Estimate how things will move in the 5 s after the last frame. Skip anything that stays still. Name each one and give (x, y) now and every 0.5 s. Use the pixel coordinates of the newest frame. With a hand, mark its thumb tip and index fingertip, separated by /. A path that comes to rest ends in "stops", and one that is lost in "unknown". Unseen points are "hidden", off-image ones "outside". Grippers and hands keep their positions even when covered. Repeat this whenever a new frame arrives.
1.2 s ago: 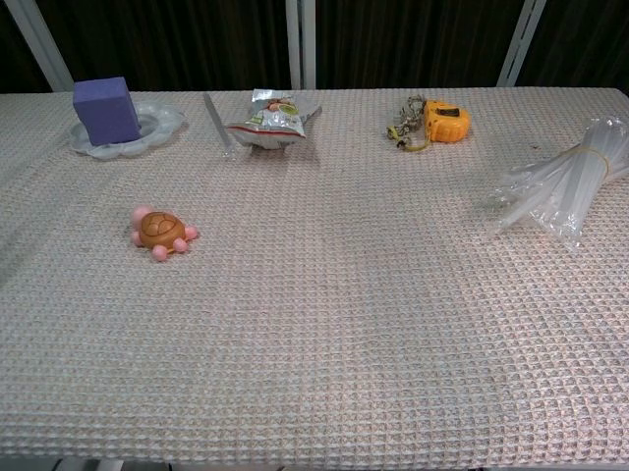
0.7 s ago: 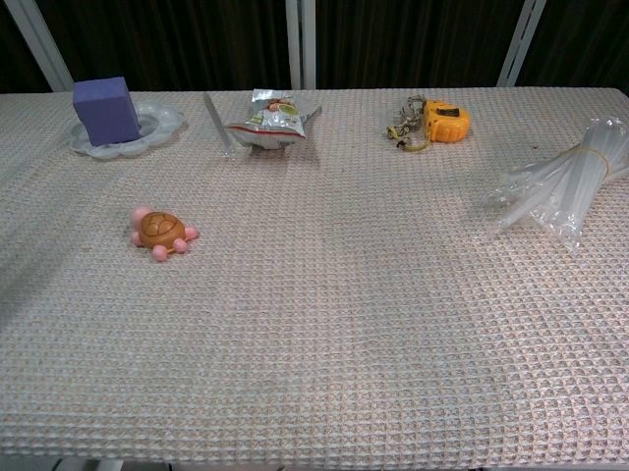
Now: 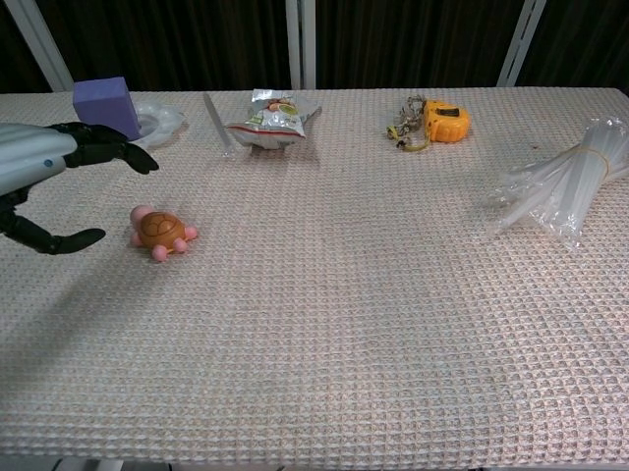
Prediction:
pink toy turtle with brown shell: (162, 232) (162, 232) (158, 235) (154, 239) (151, 242) (154, 232) (143, 226) (141, 240) (146, 235) (149, 232) (158, 239)
left robot hand: (104, 233)/(147, 173) (136, 246)/(174, 196) (154, 248)/(180, 217) (156, 252)/(175, 226) (153, 257)/(173, 221) (144, 245)/(171, 213) (148, 233)/(159, 217) (138, 265)/(168, 208) (129, 256)/(145, 218) (143, 243)/(151, 219) (134, 261)/(162, 198)

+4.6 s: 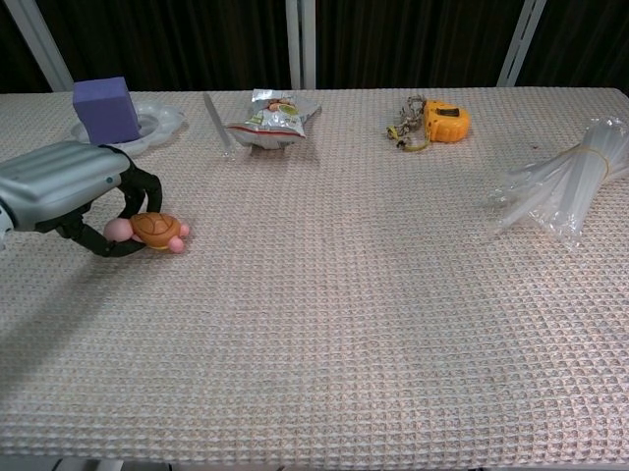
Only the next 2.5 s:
pink toy turtle with brown shell: (150, 231) (160, 241) (166, 235) (169, 232) (161, 235) (154, 236)
left robot hand: (145, 241)/(150, 218) (131, 266)/(165, 193) (142, 243)/(159, 213) (154, 234)/(162, 217) (148, 236)/(154, 222) (36, 222)/(68, 139)

